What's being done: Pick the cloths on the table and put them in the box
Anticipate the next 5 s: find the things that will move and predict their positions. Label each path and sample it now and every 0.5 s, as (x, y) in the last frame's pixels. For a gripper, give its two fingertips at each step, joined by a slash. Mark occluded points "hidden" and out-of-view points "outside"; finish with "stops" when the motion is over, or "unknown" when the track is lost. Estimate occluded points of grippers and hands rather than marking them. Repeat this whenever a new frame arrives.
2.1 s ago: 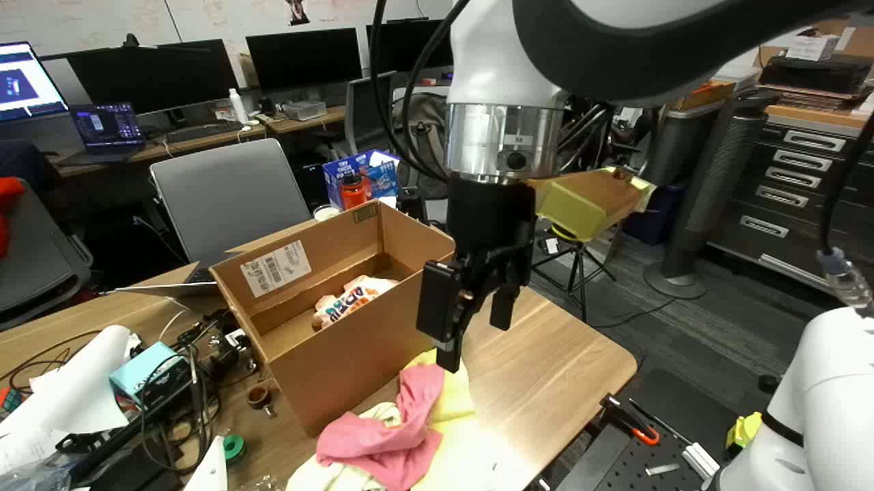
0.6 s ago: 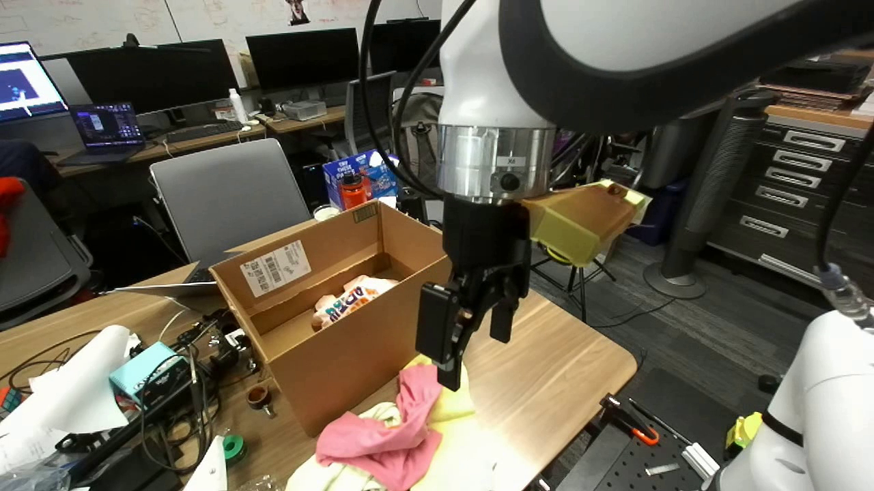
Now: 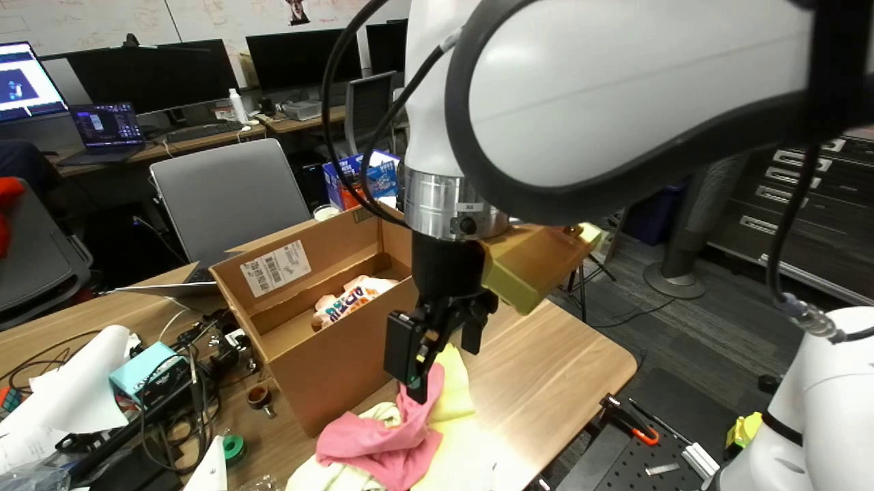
gripper: (470, 348)/(421, 393) (455, 340)/(407, 379) (462, 343)/(416, 378) (458, 354)/(413, 389) (451, 370)/(407, 405) (455, 386)/(414, 419) (445, 398)/(405, 430) (433, 406)/(393, 440) (426, 407)/(386, 436) (434, 407)/(396, 433) (442, 411)/(404, 437)

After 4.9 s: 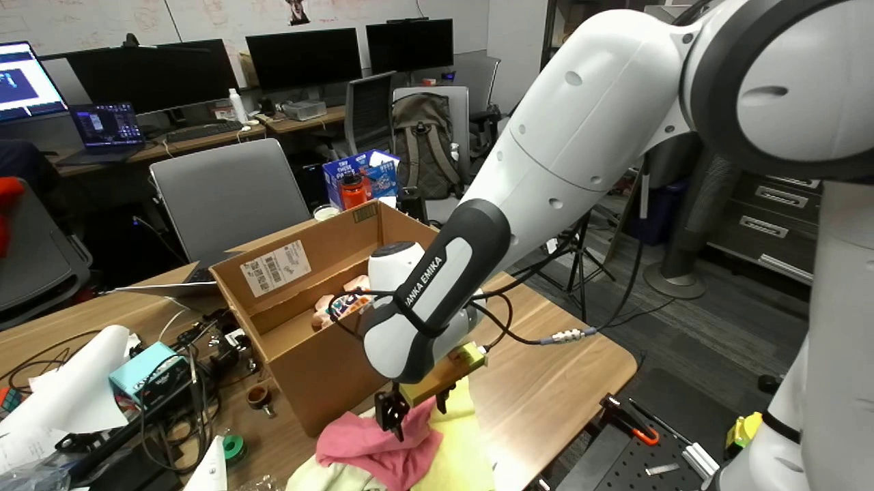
pink cloth: (389, 435) (389, 435) (389, 435) (389, 435) (389, 435) (389, 436) (388, 439) (388, 439) (387, 435) (390, 412) (366, 371)
gripper: (440, 411)/(402, 436) (451, 416)/(414, 442) (434, 407)/(396, 430) (419, 394)/(380, 416) (433, 396)/(396, 418) (439, 407)/(409, 424) (425, 414)/(416, 419) (416, 410)/(413, 412) (415, 399)/(411, 401) (403, 351)/(399, 353) (378, 301)/(373, 303)

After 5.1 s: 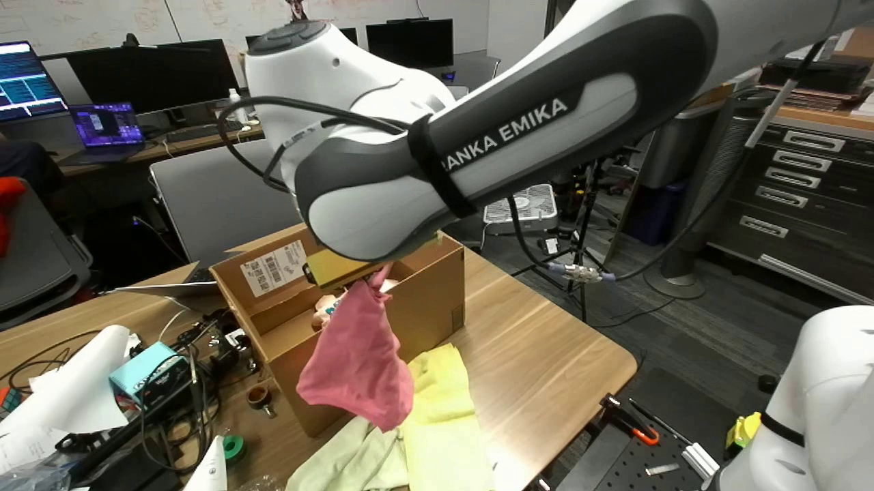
pink cloth: (358, 359) (335, 299) (313, 240) (306, 222) (319, 250) (333, 280) (347, 311) stops
gripper: (366, 289)/(361, 291) (322, 235)/(317, 237) (306, 160)/(301, 161) (302, 141)/(297, 142) (318, 156)/(313, 157) (320, 155)/(315, 156) (335, 148)/(302, 157) (354, 182)/(305, 198) (390, 219)/(340, 240) (419, 256)/(368, 281) (436, 287)/(385, 314)

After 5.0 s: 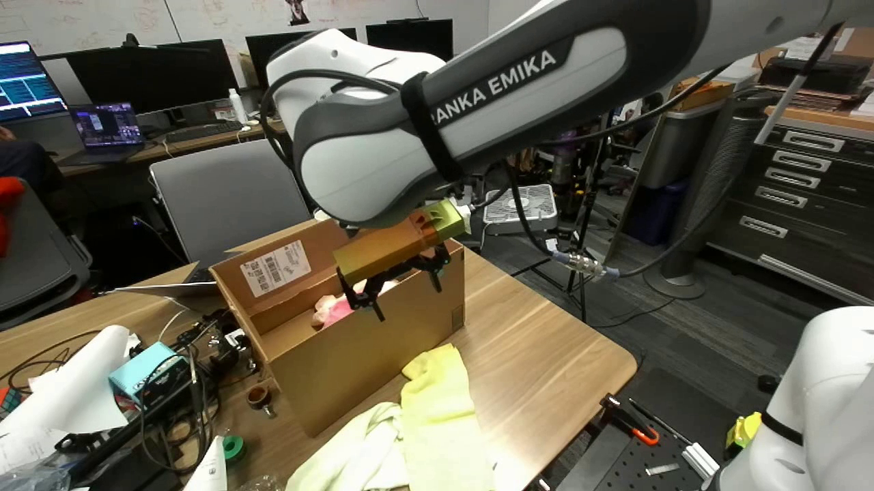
gripper: (436, 287)/(385, 314) (437, 312)/(387, 335) (435, 323)/(385, 346) (426, 339)/(376, 366) (419, 361)/(371, 390) (420, 377)/(375, 409) (407, 391)/(363, 428) (410, 408)/(368, 448) (414, 419)/(374, 458) (398, 419)/(359, 456) (398, 412)/(359, 444)

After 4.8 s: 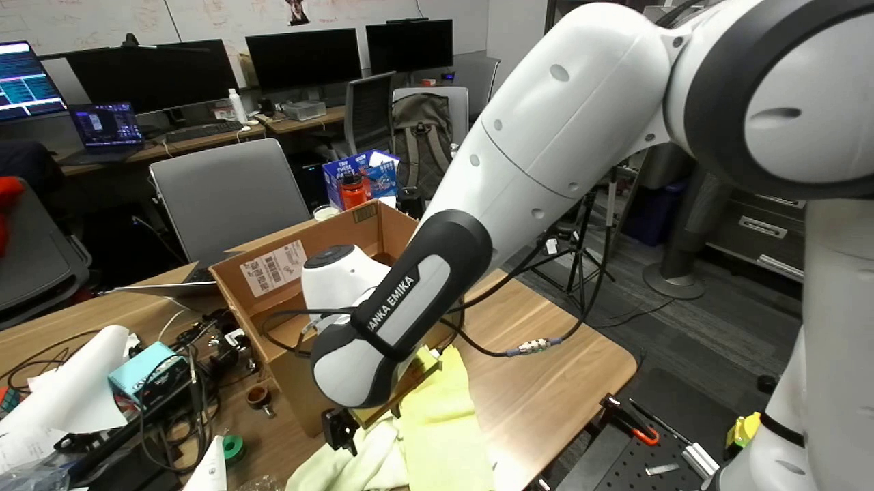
gripper: (395, 415)/(355, 450) (404, 408)/(366, 439) (409, 413)/(373, 442) (411, 421)/(375, 450) (406, 428)/(371, 457) (404, 432)/(369, 461) (401, 439)/(366, 469) (401, 440)/(366, 470) (401, 439)/(367, 469) (405, 440)/(374, 467) (396, 448)/(384, 459)

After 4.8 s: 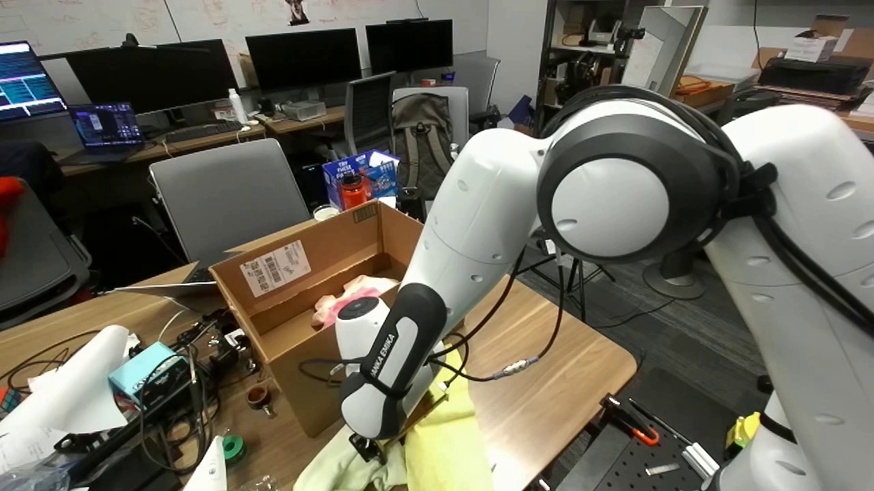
pale green cloth: (356, 462) (353, 464) (344, 447) (352, 407) (349, 375) (338, 341) (319, 299) (294, 254) (288, 239) (292, 235) (308, 270)
yellow cloth: (444, 427) (439, 428) (423, 427) (413, 427) stops
gripper: (402, 444)/(382, 461) (390, 453)/(386, 457) (376, 428)/(371, 431) (362, 379)/(357, 383) (360, 342)/(354, 345) (349, 303)/(343, 306) (324, 260)/(317, 264) (302, 215)/(295, 218) (296, 201)/(289, 204) (299, 197)/(292, 199) (321, 195)/(289, 208)

